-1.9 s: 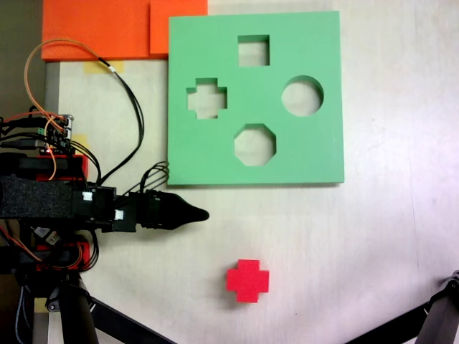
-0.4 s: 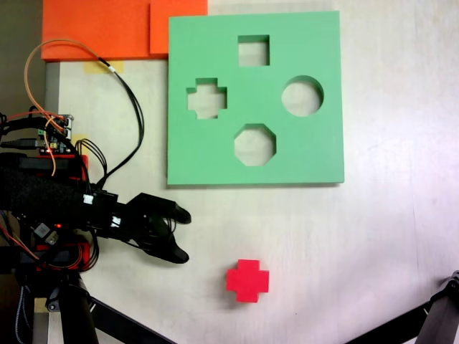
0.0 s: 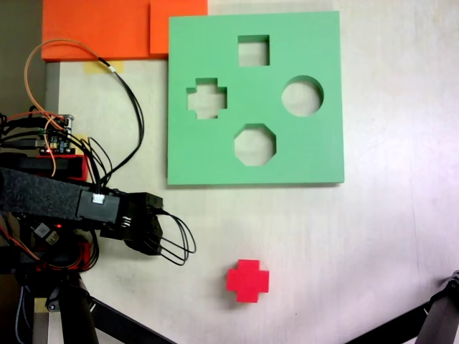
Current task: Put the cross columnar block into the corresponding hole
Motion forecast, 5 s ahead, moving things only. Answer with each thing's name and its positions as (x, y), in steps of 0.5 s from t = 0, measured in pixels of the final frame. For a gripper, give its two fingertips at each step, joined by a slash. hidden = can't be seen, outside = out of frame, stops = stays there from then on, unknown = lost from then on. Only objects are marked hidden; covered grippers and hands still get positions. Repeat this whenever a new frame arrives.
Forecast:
red cross-shaped block: (247, 281) (247, 281) (247, 281) (247, 281) (248, 279) (247, 284) (232, 190) (212, 111) (198, 91) (199, 93) (201, 89)
black robot gripper: (156, 211)/(153, 253) (196, 226)/(193, 278) (237, 248)/(232, 297) (247, 258)/(244, 310) (247, 262)/(245, 301) (246, 264)/(244, 304) (226, 172)/(225, 212) (203, 94)/(203, 135) (191, 74)/(190, 114) (192, 74)/(193, 114) (197, 69)/(198, 108)

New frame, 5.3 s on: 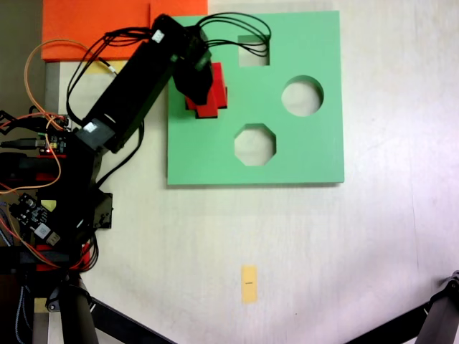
black robot gripper: (199, 66)/(201, 105) (200, 65)/(202, 104) (204, 67)/(204, 106) (203, 63)/(202, 113) (199, 71)/(197, 122) (213, 95)/(226, 130) (213, 143)/(224, 164) (207, 195)/(214, 204) (205, 222)/(208, 224) stops

